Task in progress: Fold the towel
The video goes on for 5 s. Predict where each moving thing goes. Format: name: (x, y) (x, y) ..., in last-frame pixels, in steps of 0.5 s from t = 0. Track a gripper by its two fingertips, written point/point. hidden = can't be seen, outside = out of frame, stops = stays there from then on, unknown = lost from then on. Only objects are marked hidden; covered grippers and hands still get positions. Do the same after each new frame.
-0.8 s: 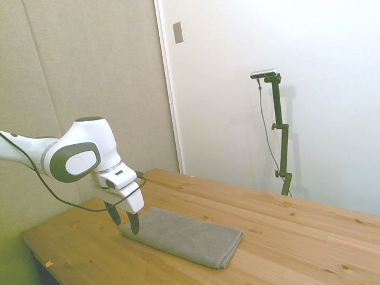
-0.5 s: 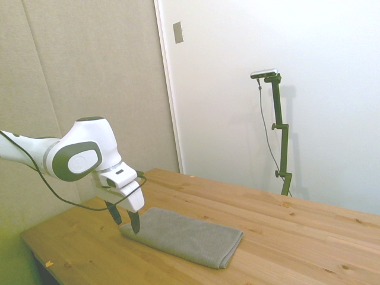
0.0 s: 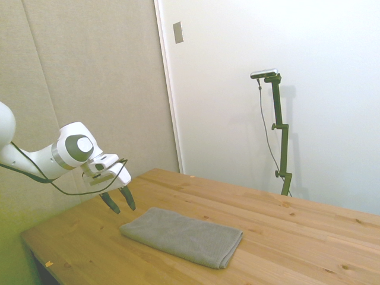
gray towel: (185, 236) (185, 236) (185, 236) (185, 236) (185, 236) (185, 237) (186, 237) (188, 236) (189, 230) (198, 230) (205, 236)
gripper: (134, 208)/(119, 211) (128, 212)/(114, 217) (132, 216)/(119, 222) (142, 220)/(128, 226) (146, 223)/(132, 228) (144, 225)/(133, 229) (143, 229)/(137, 231) (142, 226)/(141, 226) (155, 205)/(154, 205) (177, 208)/(177, 208) (189, 221)/(188, 221)

